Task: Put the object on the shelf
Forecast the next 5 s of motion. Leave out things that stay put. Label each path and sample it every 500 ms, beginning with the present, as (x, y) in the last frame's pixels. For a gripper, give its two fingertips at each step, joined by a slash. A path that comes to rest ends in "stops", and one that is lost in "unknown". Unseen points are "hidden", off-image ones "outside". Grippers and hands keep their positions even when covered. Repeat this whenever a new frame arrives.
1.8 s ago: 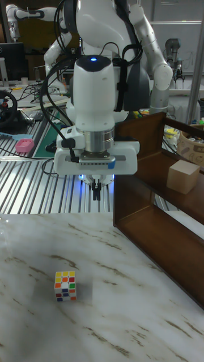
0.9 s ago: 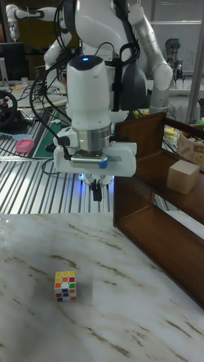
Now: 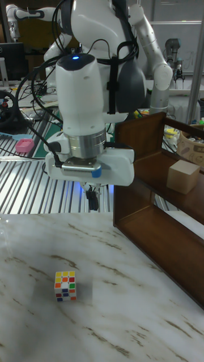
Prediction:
robot gripper: (91, 209)/(96, 210) (90, 211)/(94, 211) (89, 212)/(93, 213) (87, 214)/(91, 215) (86, 216)/(90, 217) (82, 222)/(86, 223) (76, 233)/(80, 234) (70, 244)/(74, 245) (69, 252)/(73, 253) (71, 260)/(74, 261) (71, 267)/(75, 268)

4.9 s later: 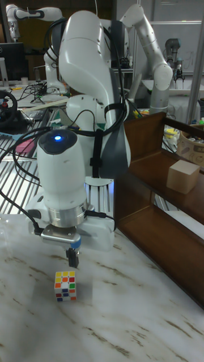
robot gripper: (71, 266)/(75, 267) (69, 270)/(73, 271) (67, 274)/(71, 275) (62, 275)/(75, 276) (56, 276)/(80, 278) (53, 276)/(83, 278) (50, 277)/(85, 280) (50, 281)/(84, 282) (49, 284)/(84, 284) (49, 286)/(83, 287) (49, 288)/(82, 288)

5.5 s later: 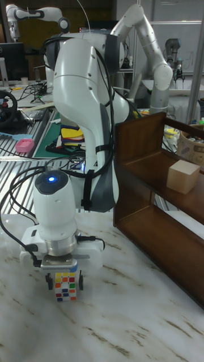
Rubik's cube: (65, 286) (66, 286) (67, 283) (68, 276) (69, 269) (76, 261) (83, 253) (90, 245) (95, 241) (98, 240) (101, 239)
robot gripper: (51, 289)/(81, 290) (53, 289)/(79, 290) (54, 286)/(78, 287) (56, 278)/(79, 281) (57, 270)/(80, 275) (63, 261)/(87, 267) (70, 252)/(93, 260) (76, 242)/(99, 252) (81, 238)/(104, 249) (84, 236)/(106, 249) (86, 234)/(109, 248)

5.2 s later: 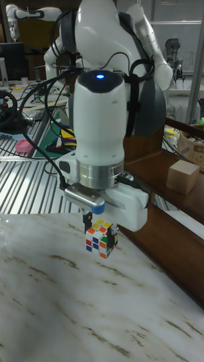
Rubik's cube: (102, 239) (102, 240) (108, 232) (117, 223) (128, 212) (140, 201) (149, 191) (157, 182) (165, 172) (168, 168) (172, 163)
robot gripper: (87, 233)/(110, 248) (87, 234)/(110, 248) (94, 226)/(117, 241) (102, 217)/(125, 231) (113, 205)/(137, 220) (126, 193)/(150, 207) (135, 183)/(159, 197) (143, 174)/(167, 186) (151, 165)/(176, 176) (154, 161)/(178, 172) (158, 156)/(182, 166)

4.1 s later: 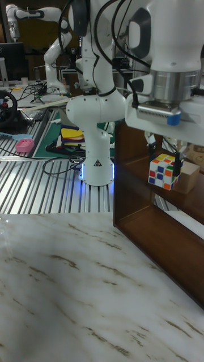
Rubik's cube: (165, 172) (169, 167) (173, 162) (174, 159) (174, 160) (173, 160) (178, 159) (182, 158) (186, 157) stops
robot gripper: (151, 165)/(176, 176) (155, 160)/(179, 171) (159, 155)/(182, 165) (161, 152)/(184, 162) (160, 152)/(183, 162) (160, 152)/(183, 163) (164, 151)/(188, 162) (169, 151)/(192, 161) (173, 150)/(197, 160) stops

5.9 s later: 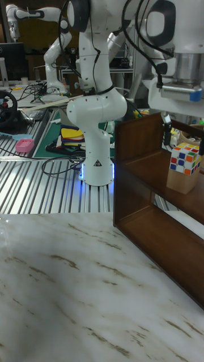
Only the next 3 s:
robot gripper: (167, 145)/(201, 155) (156, 142)/(193, 150) (142, 138)/(183, 144) (124, 142)/(167, 146) (108, 151)/(151, 152) (95, 163)/(137, 161) (89, 168)/(132, 164)

